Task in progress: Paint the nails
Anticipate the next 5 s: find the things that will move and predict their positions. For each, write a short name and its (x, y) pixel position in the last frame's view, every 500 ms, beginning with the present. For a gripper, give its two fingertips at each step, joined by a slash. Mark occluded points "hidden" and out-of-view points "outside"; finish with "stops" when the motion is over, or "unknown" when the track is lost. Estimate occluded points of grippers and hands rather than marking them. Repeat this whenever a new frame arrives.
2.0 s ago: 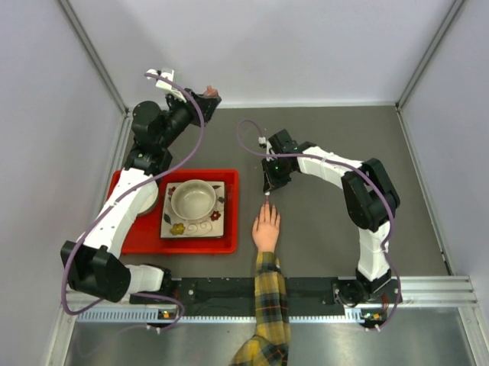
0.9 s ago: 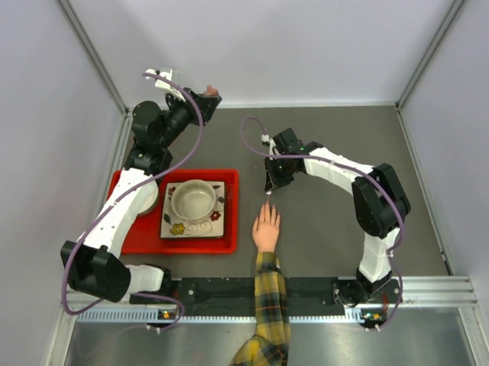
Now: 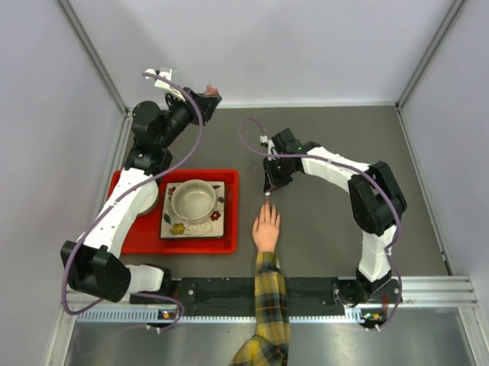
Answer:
white nail polish cap with brush: (267, 192) (267, 193) (267, 192) (267, 192) (267, 192) (267, 192) (268, 192) (268, 191) (267, 191) (269, 185) (274, 160)
robot's right gripper: (267, 191)/(269, 190) (267, 192)/(269, 191) (267, 191)/(269, 190) (267, 191)/(269, 191) (267, 191)/(269, 191) (267, 191)/(269, 190) (268, 190)/(270, 190) (267, 190)/(269, 189) (267, 191)/(269, 190) (268, 190)/(270, 190) (273, 162)/(275, 162)

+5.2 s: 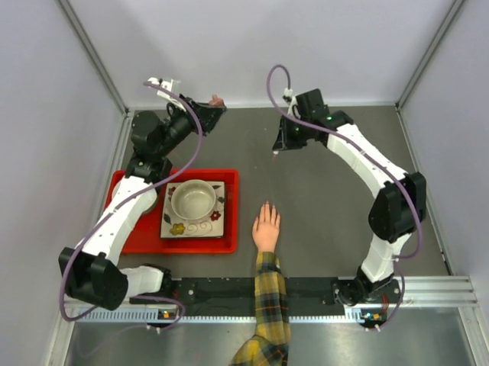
pink nail polish bottle: (216, 101) (233, 153) (238, 186) (239, 190) (239, 190) (238, 189) (238, 189) (237, 189) (236, 190) (235, 190) hidden
white nail polish cap with brush: (276, 152) (276, 143) (256, 156) (246, 165) (241, 172) (240, 177) (239, 178) hidden hidden hidden hidden
robot's left gripper: (221, 105)/(225, 107) (246, 165)/(248, 170) (243, 186)/(245, 193) (244, 191)/(246, 197) (244, 190)/(245, 196) (243, 189)/(245, 195) (243, 189)/(245, 195) (242, 189)/(244, 195) (241, 188)/(243, 195) (238, 190)/(241, 195) (231, 185)/(234, 189)
robot's right gripper: (276, 149)/(279, 149) (282, 129)/(284, 129) (254, 151)/(256, 149) (240, 164)/(242, 162) (238, 168)/(240, 166) (237, 172)/(238, 170) (236, 173)/(238, 171) (237, 176)/(238, 173) (235, 182)/(237, 180) (232, 183)/(234, 181) (226, 177)/(231, 176)

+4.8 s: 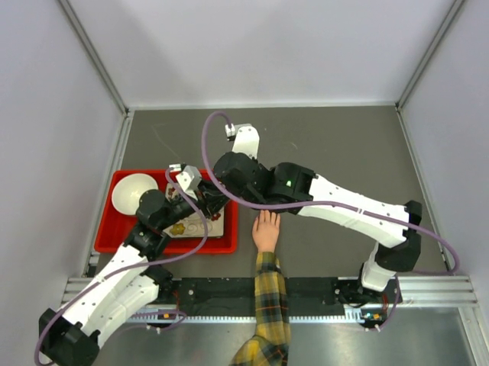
pink nail polish bottle: hidden hidden (239, 201) (239, 203) (239, 204) (238, 202) (232, 187) hidden (231, 171) (249, 187) (247, 189)
white nail polish cap with brush: hidden hidden (241, 192) (241, 196) (241, 198) (239, 196) (233, 181) hidden (227, 157) hidden hidden
robot's left gripper: (232, 186)/(236, 191) (228, 181)/(232, 186) (243, 197)/(245, 203) (245, 205)/(246, 211) (245, 205)/(246, 211) (245, 204)/(245, 210) (231, 179)/(234, 184) (223, 166)/(228, 169) (235, 165)/(240, 170) (256, 190)/(257, 196) (256, 193)/(256, 199)
robot's right gripper: (228, 178)/(231, 178) (219, 180)/(250, 170) (245, 185)/(254, 162) (239, 199)/(242, 186) (240, 197)/(241, 188) (239, 195)/(240, 192) (225, 170)/(227, 169) (219, 156)/(222, 156) (242, 163)/(266, 154) (241, 180)/(251, 164) (246, 187)/(251, 178)

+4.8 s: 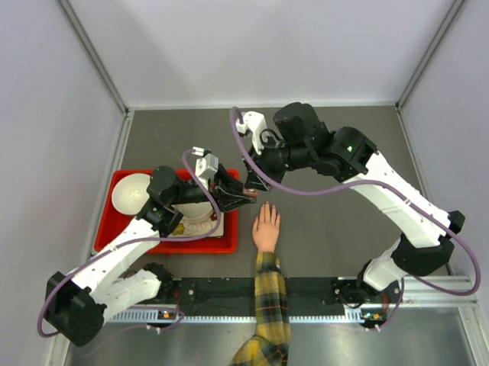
pink nail polish bottle: (250, 192) (240, 181) (234, 174) (226, 169) (244, 187) (248, 193) (238, 180) (222, 172) (235, 178) (246, 190) (249, 194)
robot's left gripper: (256, 193)/(256, 199) (254, 187)/(255, 193) (232, 173)/(237, 177) (231, 167)/(235, 171) (252, 188)/(254, 195) (253, 193)/(254, 200) (249, 183)/(251, 189) (222, 169)/(227, 173) (228, 165)/(232, 170) (253, 191)/(254, 197) (256, 198)/(256, 205)
robot's right gripper: (246, 184)/(251, 175) (248, 182)/(250, 181) (230, 165)/(232, 165) (223, 165)/(247, 158) (253, 179)/(262, 166) (249, 187)/(253, 179) (245, 177)/(246, 176) (221, 161)/(223, 161) (232, 158)/(255, 151) (250, 180)/(260, 163) (249, 192)/(250, 189)

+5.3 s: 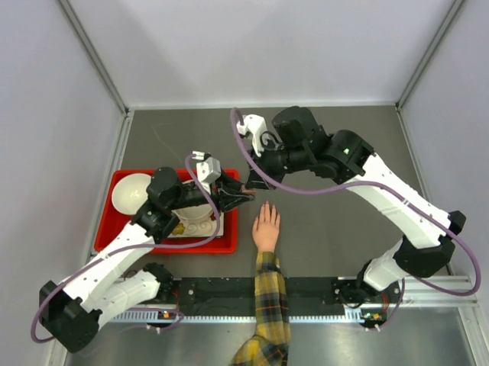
pink nail polish bottle: (248, 191) hidden hidden (244, 187) (245, 194) (245, 194) (243, 191) hidden hidden (236, 182) (247, 196)
white nail polish cap with brush: hidden hidden hidden (245, 179) (246, 187) (245, 185) (242, 182) hidden hidden (236, 173) (248, 188)
robot's left gripper: (253, 189)/(255, 196) (227, 174)/(232, 178) (229, 167)/(233, 172) (250, 188)/(252, 194) (252, 193)/(253, 200) (252, 193)/(253, 200) (249, 188)/(251, 194) (228, 170)/(233, 174) (226, 168)/(231, 173) (246, 181)/(249, 187) (254, 196)/(254, 203)
robot's right gripper: (247, 184)/(248, 182) (224, 166)/(227, 166) (227, 161)/(254, 155) (256, 178)/(263, 163) (249, 191)/(248, 180) (245, 190)/(244, 185) (239, 186)/(239, 182) (221, 165)/(226, 164) (228, 175)/(249, 170) (256, 171)/(265, 157) (251, 198)/(249, 182)

